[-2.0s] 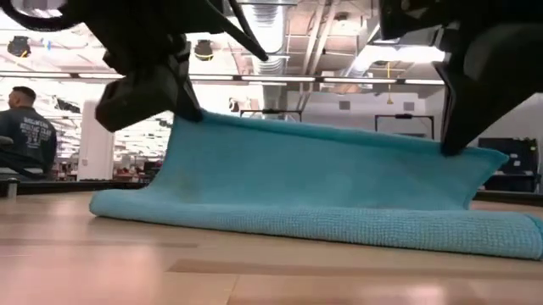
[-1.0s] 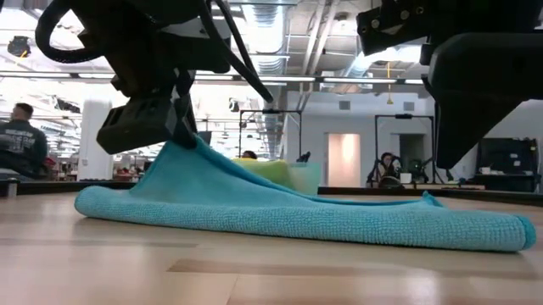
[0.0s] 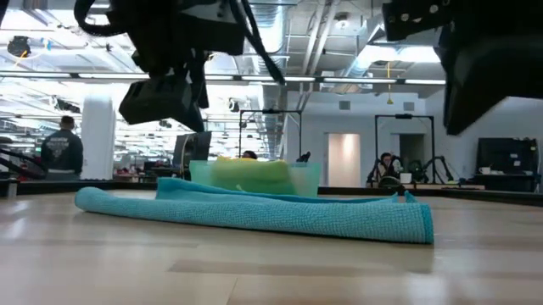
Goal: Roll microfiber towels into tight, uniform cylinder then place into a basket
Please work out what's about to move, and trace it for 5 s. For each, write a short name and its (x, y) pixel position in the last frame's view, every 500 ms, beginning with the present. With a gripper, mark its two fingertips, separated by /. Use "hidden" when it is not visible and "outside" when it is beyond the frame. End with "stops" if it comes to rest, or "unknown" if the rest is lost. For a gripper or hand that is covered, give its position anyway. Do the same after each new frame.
turquoise microfiber towel: (265, 209) (265, 209) (265, 209) (265, 209) (265, 209) (285, 210) (311, 211) (330, 212) stops
robot's left gripper: (203, 106)/(198, 128) (157, 101)/(152, 123) (144, 121)/(136, 129) (148, 77)/(138, 71) (141, 91)/(128, 86) (141, 91)/(128, 86) (140, 91)/(129, 85) (142, 90)/(132, 84) (151, 99)/(138, 95) (138, 68)/(115, 56) (75, 16)/outside
robot's right gripper: (450, 133)/(446, 124) (445, 145)/(445, 140) (366, 146)/(370, 150) (347, 163)/(356, 169) (363, 201)/(368, 202) (370, 200)/(371, 200) (396, 176)/(396, 176) (439, 168)/(440, 168) (413, 170)/(416, 170) (409, 145)/(415, 147) (282, 77)/(290, 81)

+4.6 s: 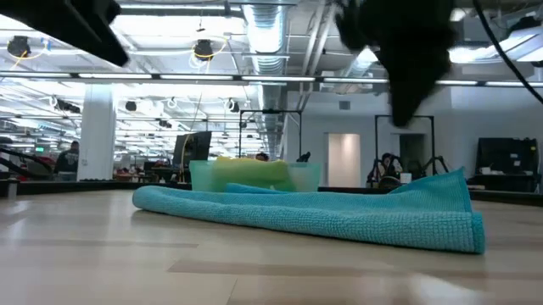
robot's left gripper: (127, 60)/(99, 47) (67, 12)/outside (65, 22)/outside (73, 27)/(23, 10) (73, 27)/(23, 10) (73, 28)/(23, 12) (73, 28)/(23, 12) (73, 28)/(23, 11) (73, 28)/(23, 11) (86, 37)/(47, 27) (164, 90)/(156, 95)
robot's right gripper: (393, 122)/(400, 125) (270, 77)/(278, 81) (239, 146)/(246, 144) (242, 183)/(249, 178) (241, 182)/(248, 181) (244, 194)/(250, 192) (251, 183)/(252, 183) (258, 176)/(262, 174) (280, 134)/(291, 135) (351, 120)/(354, 125) (334, 30)/(339, 30)

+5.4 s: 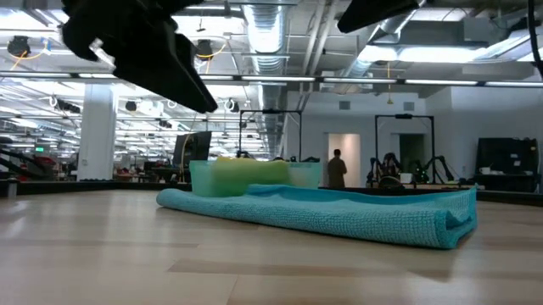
turquoise microfiber towel: (327, 213) (327, 213) (323, 213) (319, 213) (316, 213) (316, 213) (291, 211) (241, 204) (241, 204) (242, 205) (249, 208)
robot's left gripper: (216, 107)/(208, 107) (237, 174)/(229, 181) (202, 204)/(189, 214) (190, 204)/(175, 212) (253, 106)/(246, 106) (267, 193)/(267, 208) (228, 203)/(213, 226) (222, 158)/(209, 179) (287, 137)/(297, 147) (281, 169)/(291, 182) (282, 204)/(287, 225)
robot's right gripper: (335, 25)/(339, 26) (337, 32)/(341, 34) (331, 41)/(335, 41) (328, 43)/(333, 43) (327, 45)/(331, 46) (329, 47)/(333, 48) (327, 48)/(331, 49) stops

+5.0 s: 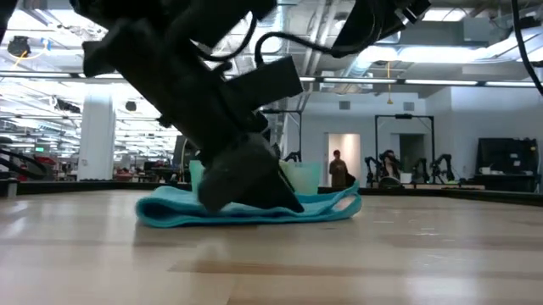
turquoise microfiber towel: (249, 208) (204, 225) (196, 224) (189, 223) (182, 223) stops
robot's left gripper: (282, 204)/(287, 225) (279, 221)/(256, 262) (263, 112)/(237, 140) (53, 76)/outside outside (42, 179)/outside (51, 202)/outside (30, 223)/outside (11, 234)/(5, 237) (2, 239)/outside outside
robot's right gripper: (328, 52)/(332, 53) (328, 52)/(332, 52) (328, 51)/(332, 51) outside outside outside outside/(281, 21) (268, 11)/(263, 32) (309, 126)/(271, 132) (324, 274)/(289, 233) (295, 247)/(293, 243)

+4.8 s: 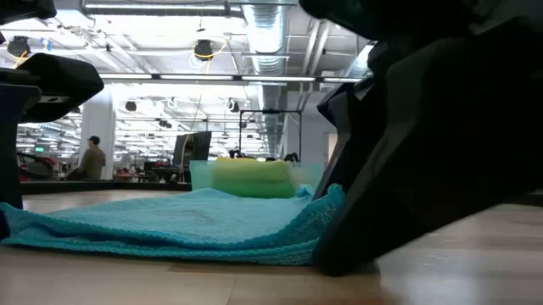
turquoise microfiber towel: (182, 225) (182, 220) (206, 151) (233, 136) (265, 169) (271, 190) (274, 205) (275, 210) (276, 214) stops
robot's left gripper: outside outside outside outside (170, 78)/(170, 78) (217, 129)/(217, 129) (221, 159)/(221, 159) (225, 159)/(219, 171) (215, 144)/(199, 164) (198, 137)/(168, 158) (217, 189)/(192, 209)
robot's right gripper: (313, 264)/(297, 243) (298, 234)/(297, 231) (273, 3)/(273, 5) outside (363, 72)/(363, 72) (375, 155)/(375, 155) (374, 191)/(376, 190) (374, 197)/(383, 191) (395, 139)/(400, 137) (340, 100)/(348, 105) (330, 211)/(339, 203)

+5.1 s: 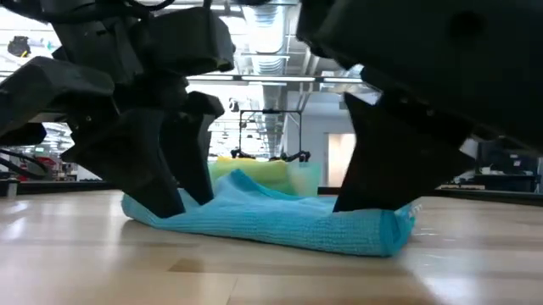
robot's left gripper: (208, 203)/(180, 221) (180, 222)/(171, 229) (179, 183)/(159, 192) (177, 169)/(153, 182) (136, 75)/(98, 68) (122, 60)/(67, 48) (125, 98)/(69, 99) (133, 113)/(71, 118) (148, 161)/(81, 193) (135, 180)/(72, 217) (128, 190)/(72, 227)
robot's right gripper: (337, 241)/(345, 229) (370, 229)/(366, 213) (377, 201)/(371, 187) (389, 135)/(382, 126) (461, 65)/(453, 56) (438, 65)/(440, 60) (428, 74)/(425, 74) (400, 79)/(394, 83) (407, 89)/(396, 93) (393, 157)/(382, 146) (385, 181)/(374, 172)

